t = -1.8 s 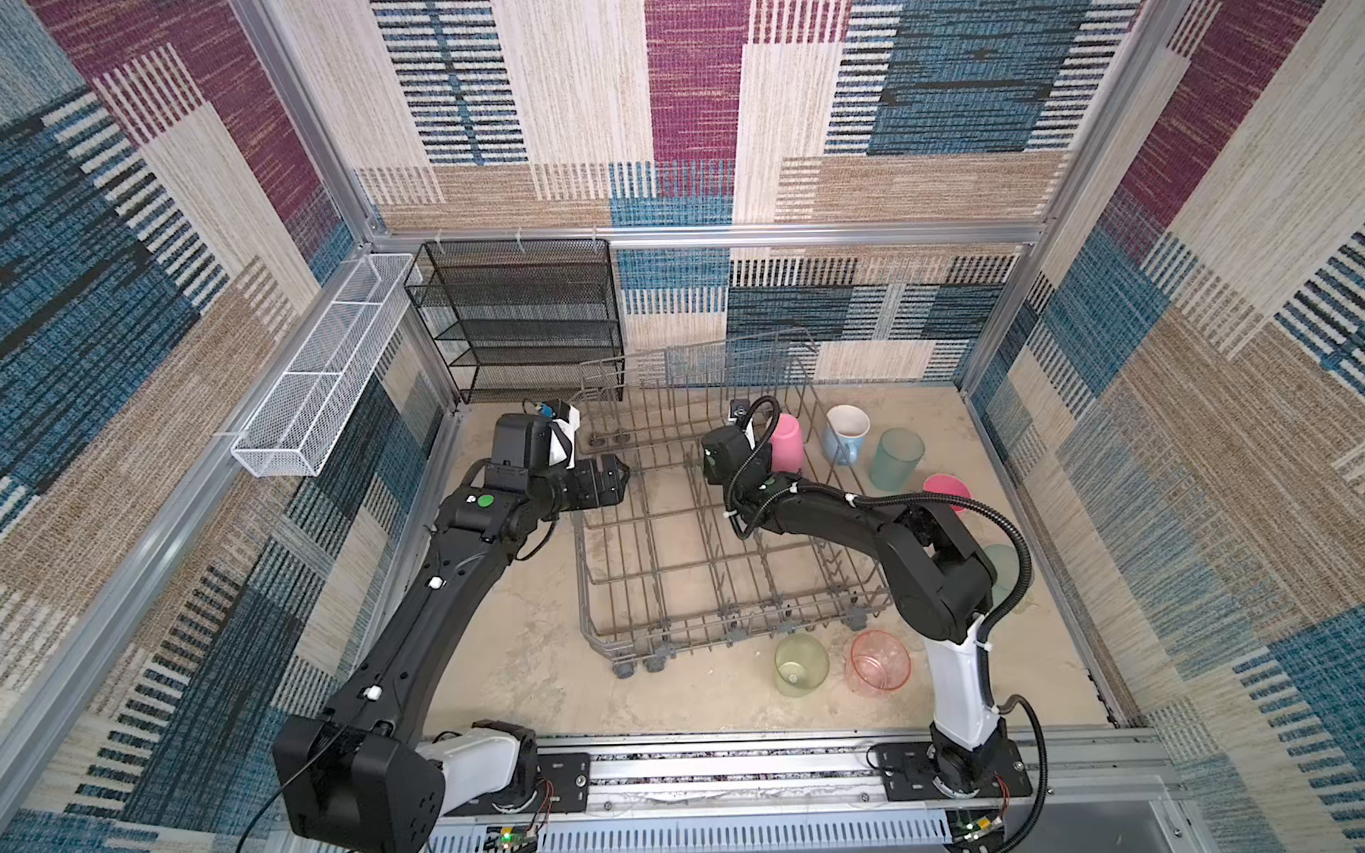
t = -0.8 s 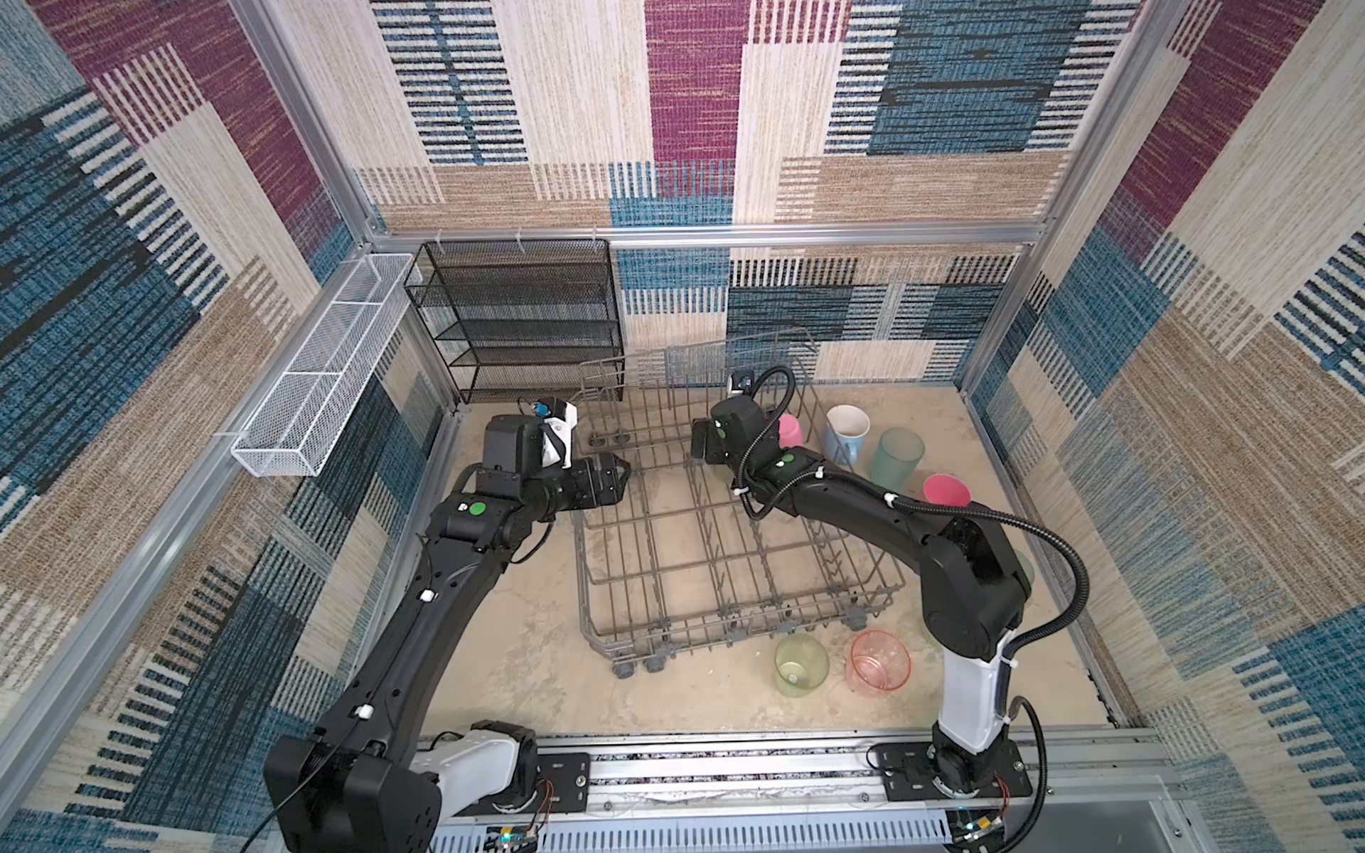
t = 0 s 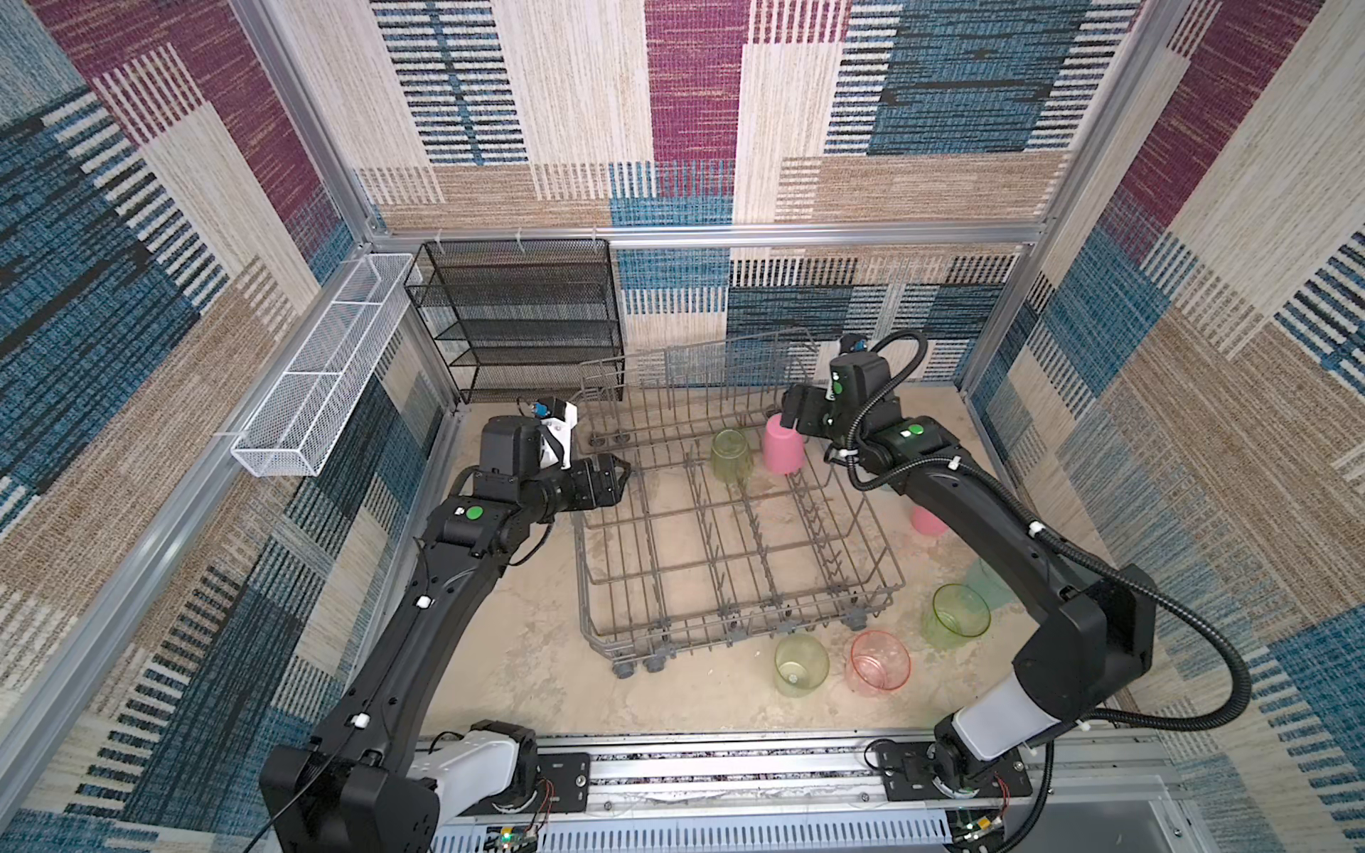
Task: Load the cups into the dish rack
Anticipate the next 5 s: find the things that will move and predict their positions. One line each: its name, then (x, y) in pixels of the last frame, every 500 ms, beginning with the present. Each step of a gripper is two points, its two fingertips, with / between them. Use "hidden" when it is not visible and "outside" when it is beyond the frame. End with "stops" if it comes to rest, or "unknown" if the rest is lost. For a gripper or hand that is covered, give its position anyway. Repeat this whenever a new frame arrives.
light blue mug: hidden (845, 435) (845, 435) (845, 435) (845, 435) (845, 435) (845, 429) (853, 412) (870, 385) (887, 350) (860, 334)
robot's left gripper: (579, 474)/(628, 469) (602, 477)/(651, 478) (624, 451)/(675, 462) (631, 459)/(680, 469) (631, 473)/(679, 485) (632, 474)/(680, 486) (632, 474)/(680, 486) (631, 476)/(679, 488) (631, 478)/(680, 489) (630, 474)/(680, 482) (636, 463)/(685, 462)
robot's right gripper: (788, 396)/(837, 407) (865, 385)/(908, 406) (865, 365)/(904, 375) (857, 393)/(887, 396) (856, 409)/(877, 409) (859, 416)/(873, 415) (860, 419)/(865, 419) (868, 409)/(871, 409) (891, 381)/(894, 381) (915, 345)/(919, 346) (889, 328)/(893, 328)

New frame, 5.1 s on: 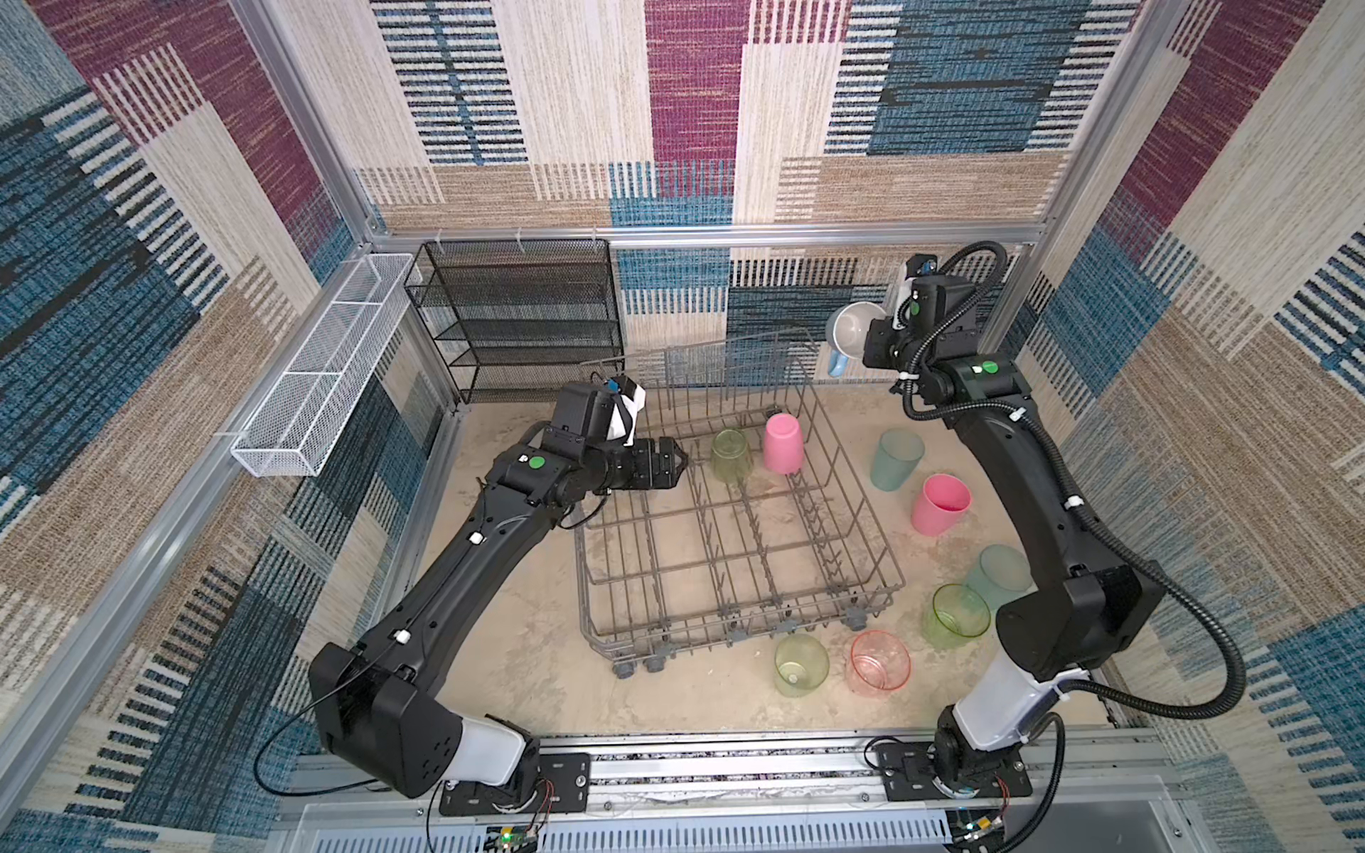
light blue mug: (855, 333) (810, 337) (767, 343) (761, 331) (749, 328) stops
robot's left gripper: (639, 463)/(687, 461) (653, 445)/(696, 432) (683, 413)/(704, 382) (711, 385)/(716, 357) (727, 376)/(729, 354) (726, 367)/(727, 351) stops
robot's right gripper: (884, 328)/(888, 329) (828, 333)/(832, 333) (795, 347)/(798, 348) (784, 339)/(786, 340) (773, 336)/(775, 337) (768, 340)/(770, 342) (765, 342)/(767, 344) (769, 347)/(771, 348) stops

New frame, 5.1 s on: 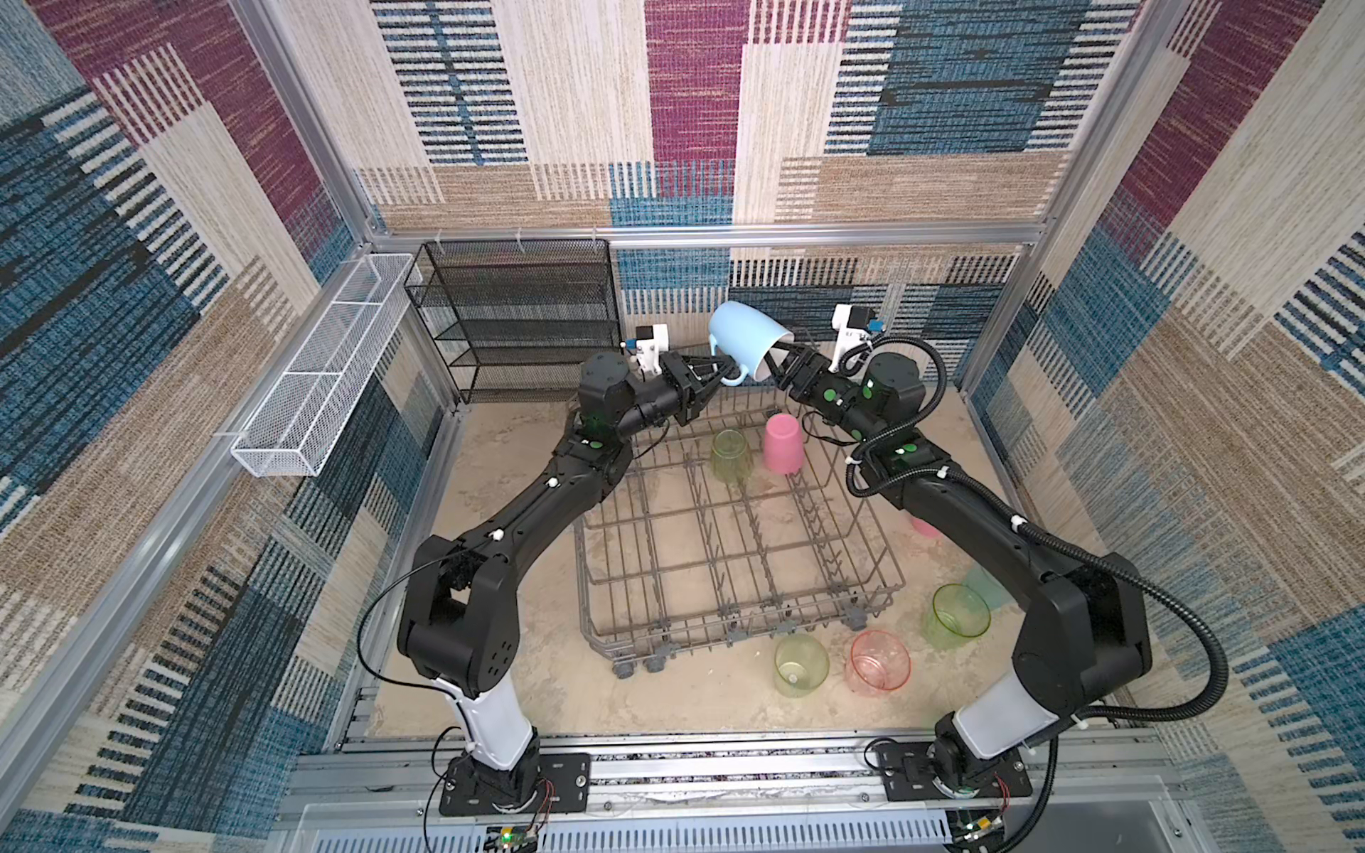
light blue mug: (747, 339) (740, 341) (722, 342) (686, 364) (666, 396) (676, 415) (678, 425) (682, 435) (683, 447) stops
robot's left gripper: (731, 365)/(732, 359) (725, 365)/(727, 360) (705, 361)/(707, 357) (664, 375)/(670, 372) (652, 417)/(659, 416) (661, 432)/(669, 432) (668, 436)/(676, 437) (671, 449)/(678, 450) (670, 461)/(677, 462) (674, 467)/(681, 468) (676, 471)/(683, 472)
robot's right gripper: (762, 344)/(778, 351) (758, 354)/(777, 363) (757, 377)/(778, 386) (773, 397)/(800, 403) (785, 398)/(814, 405) (795, 396)/(826, 404) (813, 404)/(843, 413) stops

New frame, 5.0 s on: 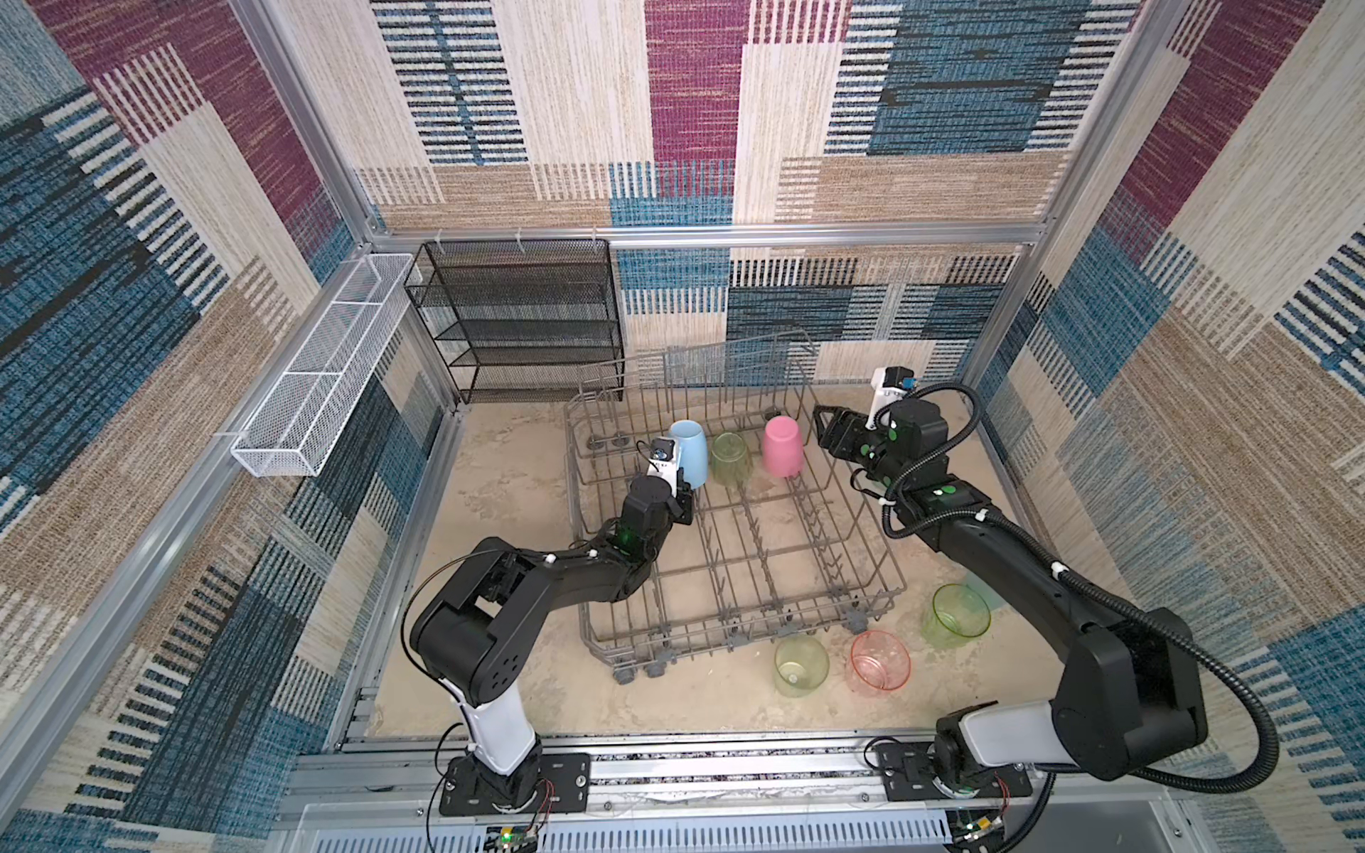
translucent teal cup: hidden hidden hidden hidden (896, 458) (896, 458) (896, 458) (896, 458) (898, 457) (902, 454) (905, 432)
robot's left gripper: (676, 471)/(683, 472) (677, 473)/(685, 475) (681, 478)/(688, 480) (675, 480)/(690, 484) (666, 470)/(698, 478) (659, 459)/(713, 469) (671, 460)/(725, 473) (694, 463)/(748, 482) stops
robot's right gripper: (817, 409)/(847, 418) (816, 411)/(847, 420) (818, 413)/(849, 422) (822, 421)/(855, 432) (830, 406)/(865, 420) (855, 404)/(892, 423) (874, 409)/(904, 429) (876, 424)/(901, 439) (882, 431)/(897, 439) (888, 435)/(893, 437) (889, 423)/(891, 424)

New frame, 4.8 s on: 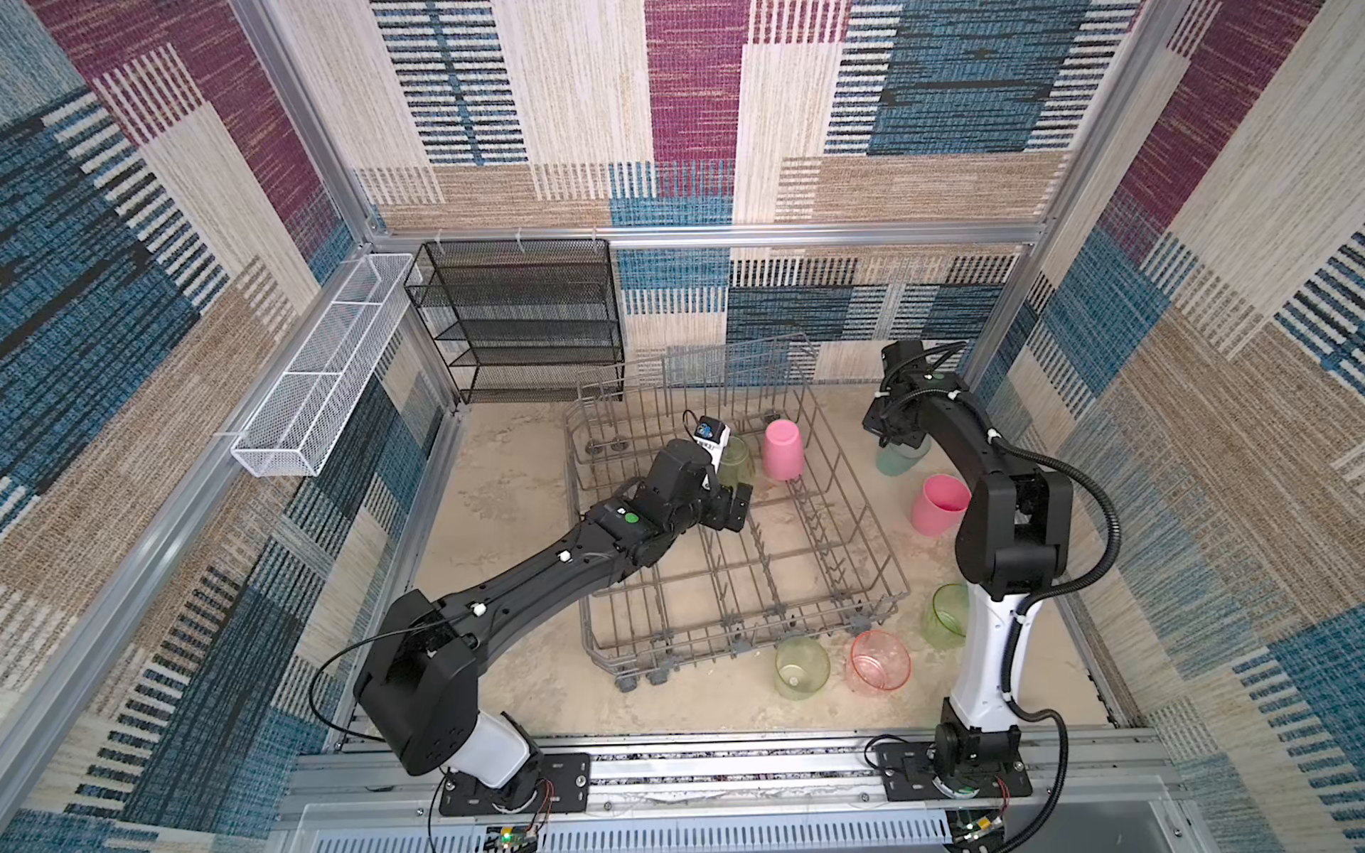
translucent teal cup: (902, 444) (908, 416) hidden (845, 354) (804, 359) (760, 363) (741, 369) (739, 375) (738, 379) (740, 384) (724, 386)
robot's left gripper: (698, 471)/(751, 490) (696, 473)/(750, 491) (693, 462)/(749, 474) (672, 447)/(719, 430) (677, 442)/(699, 402) (677, 429)/(680, 380) (683, 403)/(681, 352) (714, 394)/(715, 343) (727, 390)/(729, 348) (728, 390)/(728, 353) (713, 389)/(717, 353)
robot's right gripper: (888, 430)/(890, 432) (893, 406)/(895, 406) (889, 356)/(891, 357) (841, 354)/(843, 354) (781, 368)/(783, 367) (758, 374)/(760, 374) (747, 379)/(748, 379) (738, 387)/(739, 386) stops

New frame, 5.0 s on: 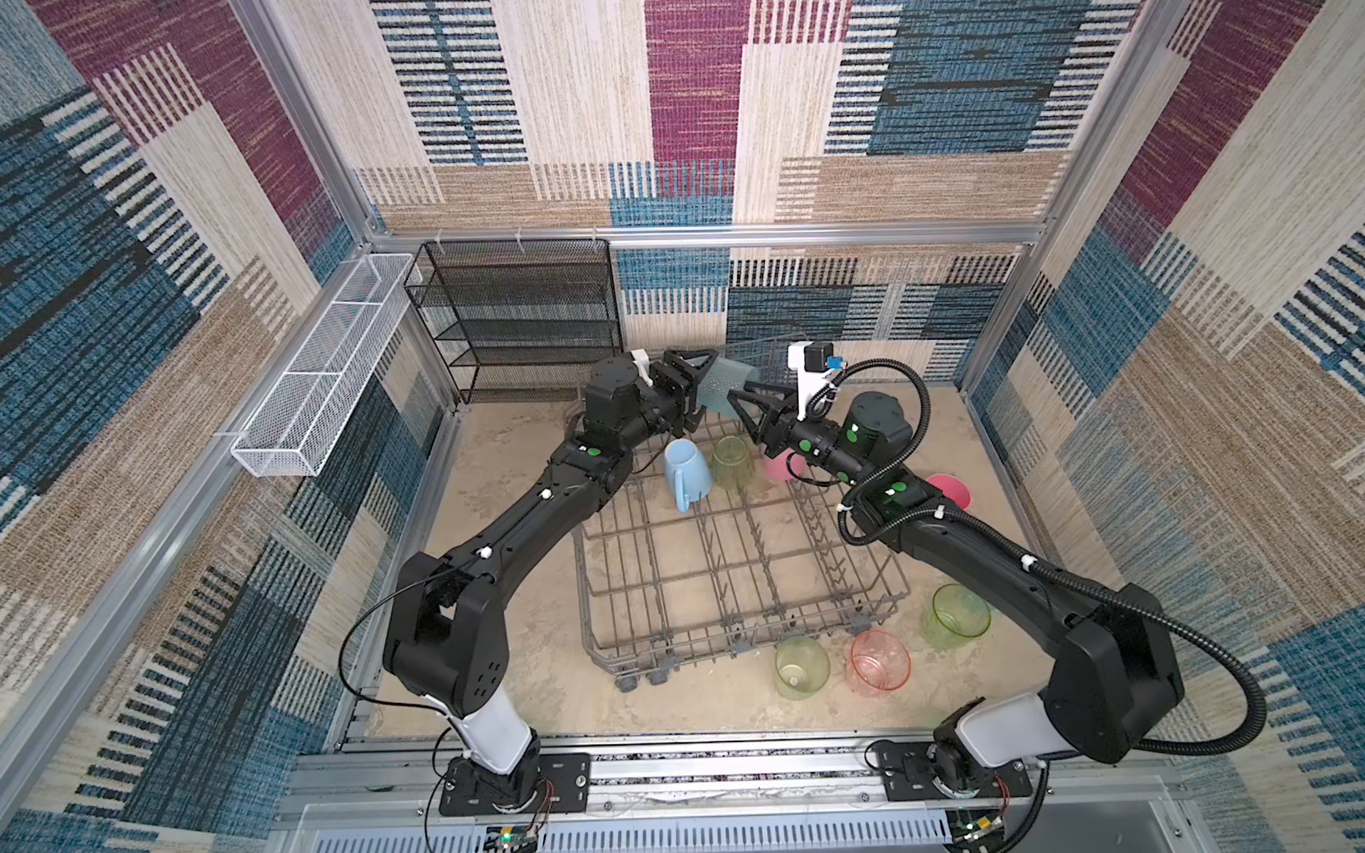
translucent teal cup: (723, 386) (687, 400) (636, 424) hidden hidden hidden hidden hidden hidden (633, 478) hidden
robot's left gripper: (710, 389)/(714, 353) (669, 397)/(685, 366) (614, 421)/(652, 404) (601, 428)/(644, 421) (604, 424)/(646, 421) (594, 447)/(633, 442) (601, 457)/(639, 451) (601, 470)/(639, 462) (593, 472)/(645, 462) (606, 453)/(662, 448) (633, 436)/(689, 450)
robot's right gripper: (729, 394)/(744, 386) (745, 400)/(763, 395) (759, 419)/(779, 416) (761, 438)/(781, 434) (767, 457)/(787, 451) (763, 462)/(782, 455) (758, 468)/(777, 461) (755, 469)/(775, 462) (750, 461)/(776, 452) (756, 442)/(792, 437) (822, 419)/(857, 431)

